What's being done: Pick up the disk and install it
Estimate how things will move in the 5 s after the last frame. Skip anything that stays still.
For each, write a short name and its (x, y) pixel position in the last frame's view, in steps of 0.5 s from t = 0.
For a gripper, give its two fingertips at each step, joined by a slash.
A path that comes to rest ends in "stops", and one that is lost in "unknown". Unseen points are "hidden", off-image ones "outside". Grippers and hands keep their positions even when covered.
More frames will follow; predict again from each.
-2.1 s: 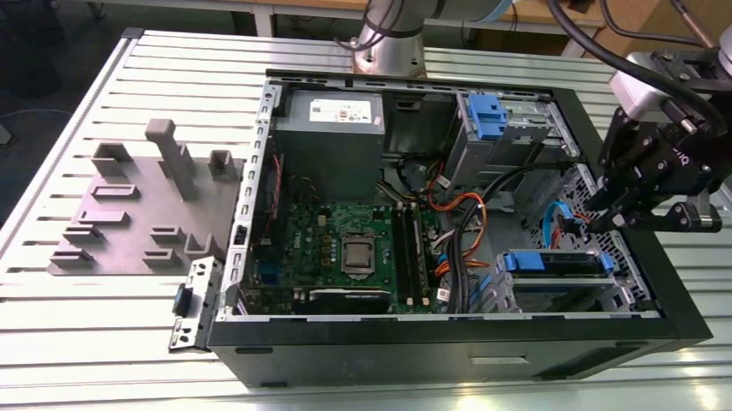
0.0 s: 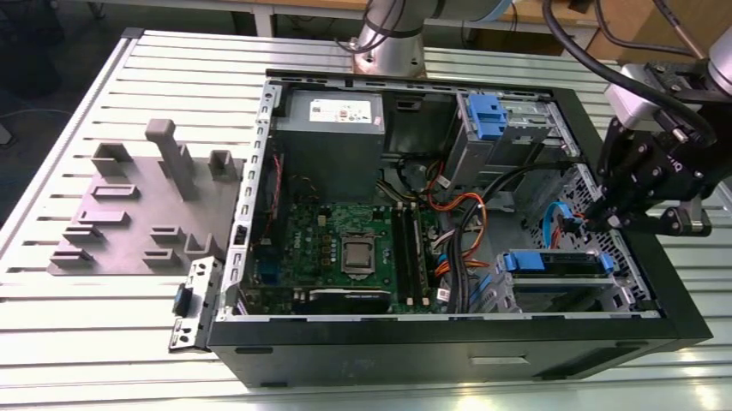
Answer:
gripper: (593, 215)/(601, 231) (596, 221)/(598, 227) (595, 222)/(597, 227) (591, 222)/(594, 228) (592, 223)/(594, 228) (591, 224)/(593, 230) (591, 236)/(593, 241) (589, 242)/(592, 248) (589, 244)/(591, 249) (586, 247)/(589, 252) (582, 247)/(584, 253)

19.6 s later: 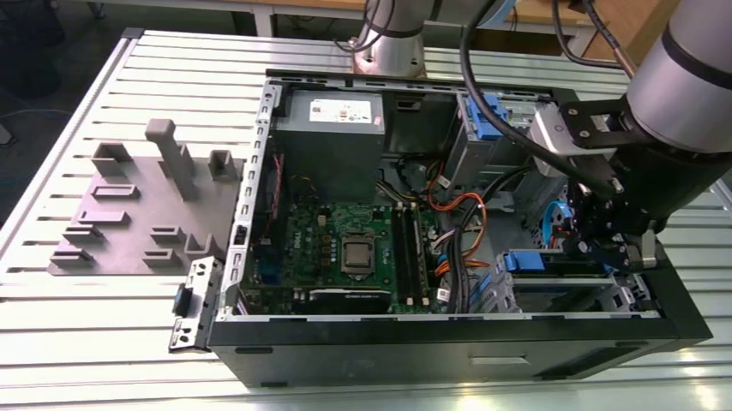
gripper: (575, 250)/(575, 250) (572, 250)/(572, 251) (575, 246)/(576, 247) (580, 241)/(581, 241) (577, 240)/(577, 241) (577, 235)/(577, 235) (575, 229)/(575, 229) (575, 222)/(575, 222) stops

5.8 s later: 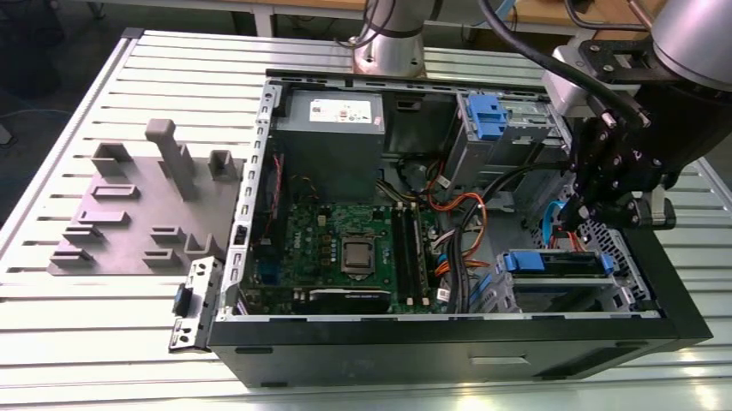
gripper: (572, 218)/(572, 219) (569, 213)/(574, 225) (569, 211)/(575, 226) (569, 207)/(579, 231) (569, 208)/(579, 231) (569, 210)/(578, 233) (567, 212)/(576, 235) (568, 219)/(572, 231) (569, 223)/(571, 228) (570, 228)/(572, 234) (569, 230)/(571, 236)

